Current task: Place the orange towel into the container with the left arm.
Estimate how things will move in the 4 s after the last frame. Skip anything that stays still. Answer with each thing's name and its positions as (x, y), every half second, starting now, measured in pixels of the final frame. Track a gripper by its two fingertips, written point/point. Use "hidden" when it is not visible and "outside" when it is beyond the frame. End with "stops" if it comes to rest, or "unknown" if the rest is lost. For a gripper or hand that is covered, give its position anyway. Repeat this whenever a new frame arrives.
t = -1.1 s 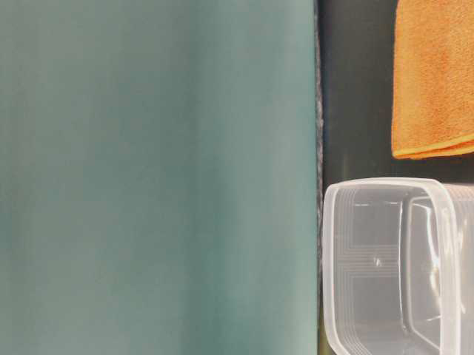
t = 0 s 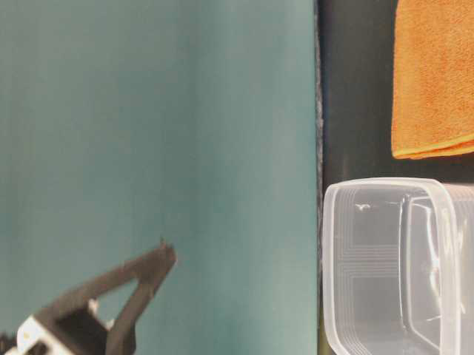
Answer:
orange towel: (438, 74) (438, 74) (438, 74) (440, 73) (440, 68) (373, 85) (240, 188) (266, 227) (293, 266)
black and white robot gripper: (175, 257)/(169, 246) (238, 156)/(232, 143) (367, 67)/(363, 51) (473, 57)/(473, 45) (454, 52)/(454, 44) (350, 76)/(348, 71) (219, 200)/(217, 195) (245, 239)/(243, 233) (271, 278)/(269, 272)

